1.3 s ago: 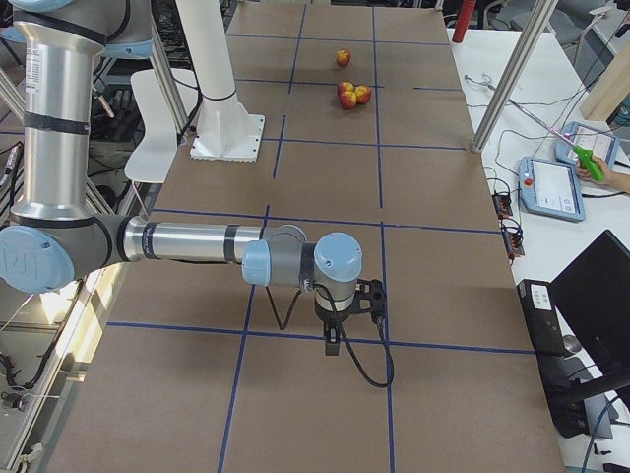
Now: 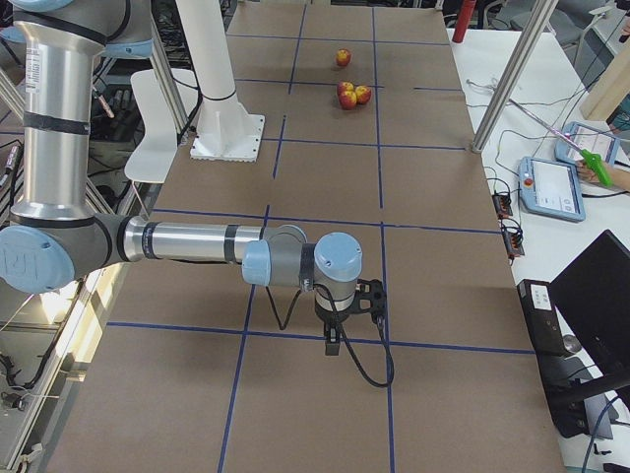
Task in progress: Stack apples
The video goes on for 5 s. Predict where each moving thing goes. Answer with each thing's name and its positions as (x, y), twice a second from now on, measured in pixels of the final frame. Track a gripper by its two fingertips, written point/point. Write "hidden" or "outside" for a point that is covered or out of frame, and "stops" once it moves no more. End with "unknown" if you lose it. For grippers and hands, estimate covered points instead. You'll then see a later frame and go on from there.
red-yellow apple: (343, 57) (343, 57) (343, 57) (343, 57) (343, 57) (343, 57) (344, 58) (350, 61) (353, 72) (354, 80) (353, 81)
right gripper: outside outside outside (349, 50)/(348, 43) (348, 55)/(347, 47) (346, 59)/(345, 52) (348, 63)/(345, 56) (354, 65)/(351, 58) (357, 77)/(353, 69) (358, 85)/(354, 77) (357, 86)/(353, 78)

